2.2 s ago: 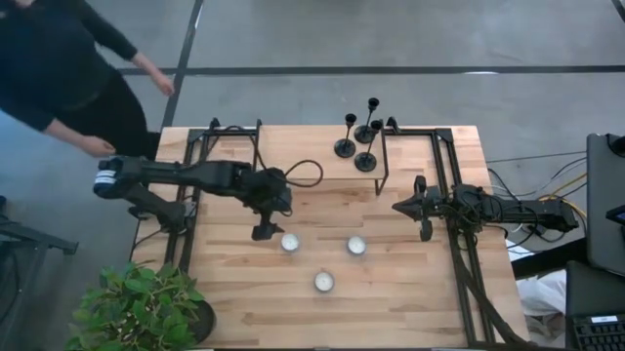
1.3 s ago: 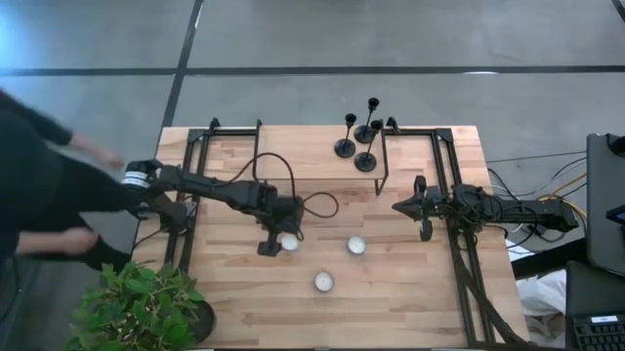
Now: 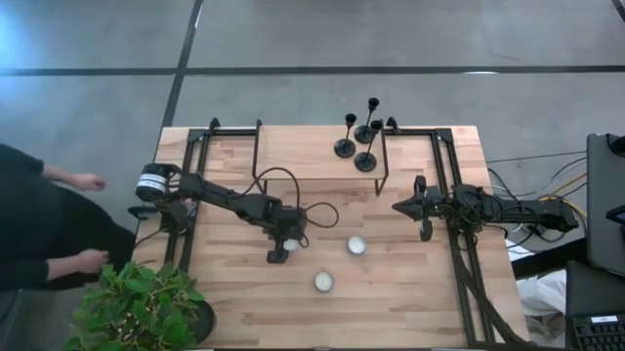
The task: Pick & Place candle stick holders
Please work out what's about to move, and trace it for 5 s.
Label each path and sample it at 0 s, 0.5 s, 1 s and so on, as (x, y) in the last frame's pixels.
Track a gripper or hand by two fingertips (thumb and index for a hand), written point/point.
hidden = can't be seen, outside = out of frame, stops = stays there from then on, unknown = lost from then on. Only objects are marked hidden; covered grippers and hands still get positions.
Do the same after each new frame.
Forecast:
white tealight candle in holder: (290, 243) (290, 243) (290, 243) (290, 243) (291, 238) (290, 227) (285, 193) (280, 160) (277, 128) stops
hand on the left: (107, 253)/(107, 261) (102, 271)/(102, 279) (116, 178)/(119, 188) (159, 117)/(158, 128) outside outside outside outside outside outside outside
hand on the right: (100, 188)/(106, 185) (85, 192)/(91, 189) (77, 120)/(84, 117) outside outside outside outside outside outside outside outside
robot's left gripper: (293, 234)/(289, 256) (296, 234)/(292, 256) (298, 227)/(293, 249) (299, 228)/(294, 248) (296, 228)/(293, 245) (297, 223)/(293, 241) (304, 211)/(298, 230) (289, 164)/(287, 182) (278, 121)/(283, 137) (276, 121)/(282, 135) (270, 123)/(277, 137)

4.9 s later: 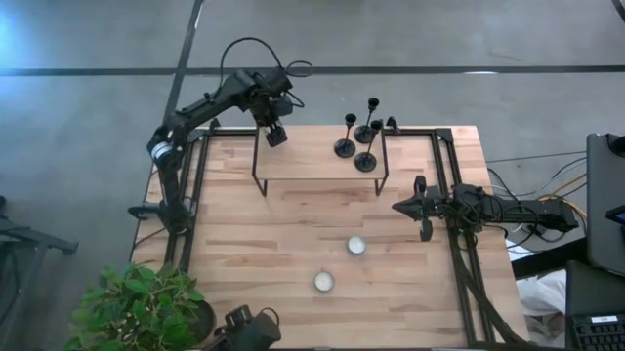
robot's left gripper: (271, 123)/(277, 137) (271, 127)/(278, 140) (272, 128)/(279, 141) (271, 129)/(278, 143) (271, 129)/(279, 145) (270, 125)/(278, 141) (268, 117)/(276, 133) (273, 104)/(282, 121) (295, 105)/(298, 127) (307, 137)/(305, 163) (306, 176)/(304, 200)

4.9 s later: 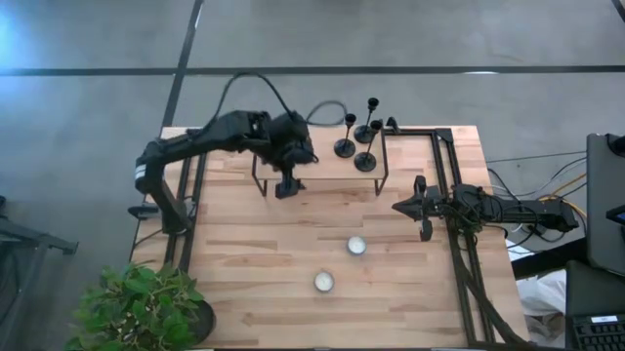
white tealight candle in holder: (323, 282) (323, 282) (323, 282) (323, 282) (323, 282) (323, 282) (323, 282) (323, 282) (324, 280) (325, 273) (326, 242)
robot's left gripper: (305, 164)/(304, 188) (320, 213)/(312, 237) (327, 241)/(317, 264) (323, 267)/(308, 287) (328, 267)/(314, 287) (330, 272)/(317, 291) (333, 275)/(320, 294) (333, 275)/(322, 294) (333, 274)/(324, 291) (335, 266)/(327, 283) (336, 236)/(328, 253)

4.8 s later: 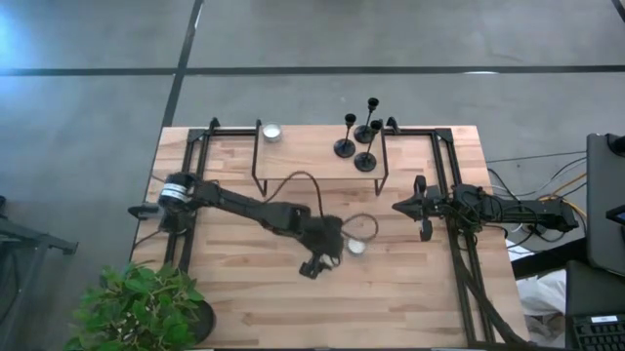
white tealight candle in holder: (329, 257) (320, 212) (310, 183) (299, 157) (294, 144) stops
robot's left gripper: (340, 249)/(332, 267) (327, 204)/(322, 222) (308, 159)/(308, 177) (294, 135)/(297, 151) (296, 138)/(296, 155) (295, 138)/(294, 154) (293, 137)/(293, 154) (295, 138)/(294, 156) (295, 137)/(295, 155) (294, 135)/(295, 154) (297, 121)/(299, 140)

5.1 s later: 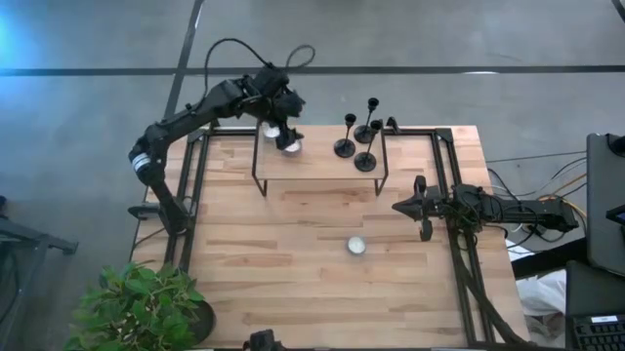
robot's left gripper: (297, 117)/(301, 136) (313, 109)/(315, 131) (310, 140)/(302, 166) (281, 177)/(273, 201) (270, 189)/(267, 212) (270, 190)/(269, 212) (270, 195)/(271, 215) (267, 197)/(267, 217) (255, 197)/(253, 218) (248, 198)/(245, 221) (248, 198)/(246, 221)

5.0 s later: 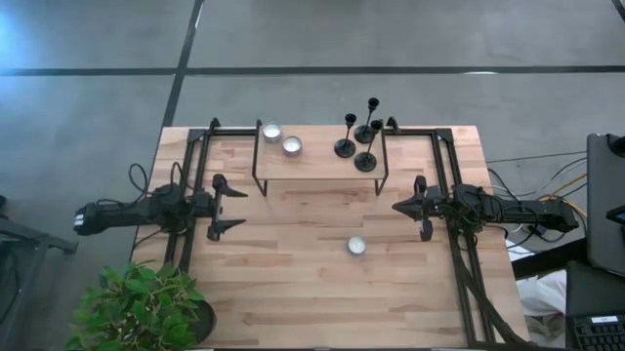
white tealight candle in holder: (356, 246) (356, 246) (356, 246) (356, 246) (356, 246) (356, 246) (352, 246) (339, 243) (324, 239) (316, 236) (313, 234)
robot's right gripper: (392, 207)/(392, 207) (392, 207)/(392, 207) (394, 203)/(394, 203) (391, 222)/(391, 222) (385, 235)/(385, 235) (377, 240)/(377, 240) (364, 247)/(364, 247) (347, 249)/(347, 249) (334, 246)/(334, 246) (320, 236)/(320, 236) (336, 244)/(336, 244)

